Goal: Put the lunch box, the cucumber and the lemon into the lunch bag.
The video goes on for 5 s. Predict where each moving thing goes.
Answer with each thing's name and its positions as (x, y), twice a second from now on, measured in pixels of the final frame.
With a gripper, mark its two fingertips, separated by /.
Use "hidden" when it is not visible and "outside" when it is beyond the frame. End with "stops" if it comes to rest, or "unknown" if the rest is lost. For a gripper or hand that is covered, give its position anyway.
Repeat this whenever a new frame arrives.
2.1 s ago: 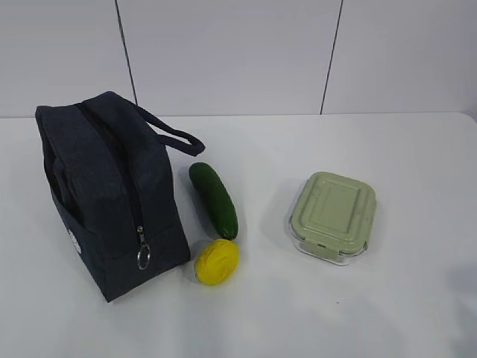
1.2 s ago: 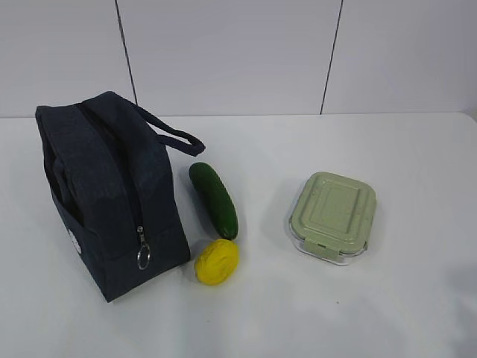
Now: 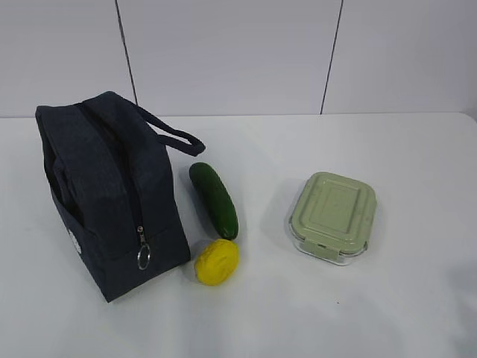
robot's right gripper: outside outside outside outside outside outside outside outside outside outside (462, 142)/outside

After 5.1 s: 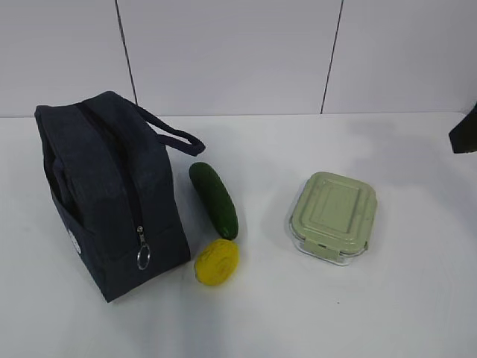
robot's right gripper: (456, 146)/outside (433, 168)/outside (415, 173)/(459, 179) (406, 172)/(451, 183) (404, 166)/(448, 180) (398, 174)/(442, 188) (395, 177)/(439, 189) (389, 178)/(431, 189) (383, 189)/(424, 198) (397, 189)/(437, 200) (388, 178)/(427, 191)

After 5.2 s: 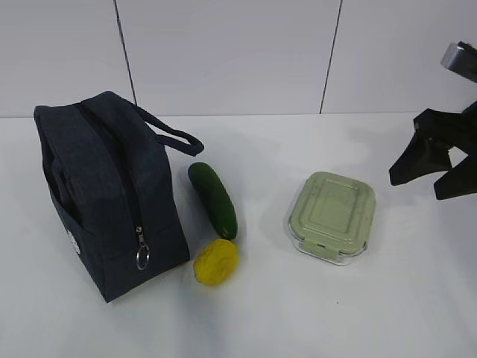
robot's right gripper: (394, 180)/(433, 191) (407, 173)/(446, 185) (393, 179)/(429, 192) (386, 179)/(421, 193) (377, 196)/(411, 211) (372, 191)/(405, 207) (372, 190)/(405, 206) (372, 188)/(404, 204) (372, 196)/(403, 216) (359, 205)/(388, 228) (357, 207)/(380, 229)

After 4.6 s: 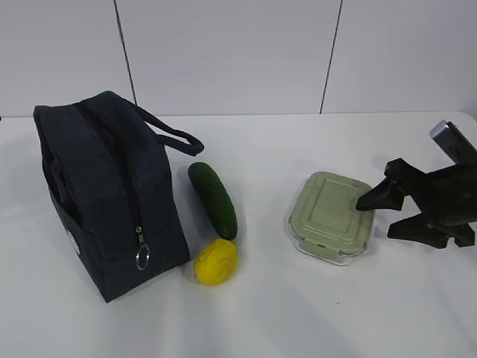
glass lunch box with green lid: (332, 217) (332, 217) (332, 217) (330, 217) (327, 217) (326, 217) (326, 219) (325, 219) (320, 216) (318, 203) (332, 178)
robot's left gripper: outside outside outside outside outside outside outside outside outside outside (4, 136)/(25, 110)
robot's right gripper: (359, 205)/(387, 228) (356, 207)/(379, 229) (348, 203)/(368, 225) (343, 210)/(362, 231) (344, 210)/(360, 227) (344, 210)/(358, 225) (344, 210)/(357, 225) (342, 209)/(354, 224) (337, 206)/(348, 221) (335, 190)/(345, 206) (349, 159)/(361, 173)

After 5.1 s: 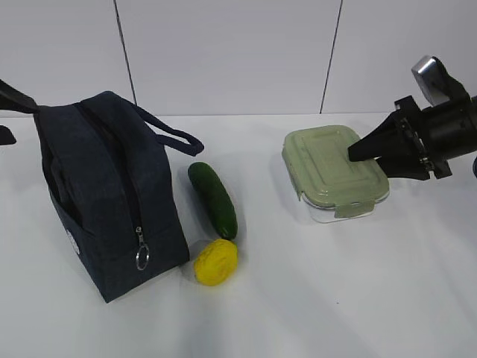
dark blue lunch bag: (113, 195) (114, 196) (115, 196) (108, 197) (92, 199) (98, 207) (105, 210) (109, 209) (105, 205) (100, 200) (96, 196)
glass lunch box with green lid: (335, 172) (337, 174) (338, 176) (340, 160) (340, 120) (270, 102) (192, 106) (155, 121) (140, 139) (125, 156) (119, 169)
robot's left gripper: (15, 133)/(35, 107) (50, 143)/(66, 120) (69, 139)/(70, 139) (72, 144)/(72, 144) (55, 127)/(55, 127) (67, 136)/(67, 136) (82, 139)/(82, 139) (82, 133)/(82, 133) (88, 125)/(88, 125) (90, 119)/(90, 119) (107, 112)/(107, 112)
robot's right gripper: (351, 156)/(364, 170) (355, 159)/(368, 172) (355, 159)/(368, 172) (361, 149)/(375, 164) (364, 96)/(382, 112) (286, 75)/(308, 91) (208, 67)/(236, 85) (174, 102)/(203, 115) (147, 122)/(176, 131) (114, 142)/(145, 148) (106, 155)/(136, 163)

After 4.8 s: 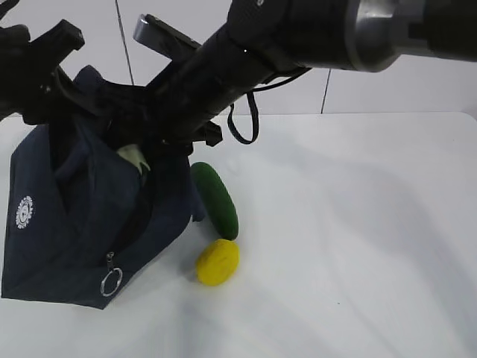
dark blue lunch bag: (97, 197) (96, 195) (115, 199) (111, 202) (105, 204) (99, 206) (91, 209) (83, 212) stops
glass lunch box with green lid: (119, 169) hidden (133, 209) (120, 210) (111, 212) hidden hidden hidden hidden hidden hidden
yellow lemon: (216, 262) (216, 262) (225, 270) (227, 268) stops
robot's left gripper: (101, 115)/(101, 115) (107, 112)/(107, 112) (105, 112)/(105, 112) (84, 118)/(84, 118) (74, 126)/(74, 126) (73, 128)/(73, 128) (69, 128)/(69, 128) (46, 135)/(46, 135) (48, 141)/(48, 141) stops
robot's right gripper: (110, 143)/(141, 151) (96, 154)/(126, 163) (86, 152)/(122, 163) (95, 133)/(128, 153) (176, 94)/(204, 100) (229, 110)/(255, 103) (233, 143)/(254, 132) (225, 181)/(241, 167) (221, 195)/(237, 178) (221, 206)/(236, 189) (222, 208)/(233, 195)

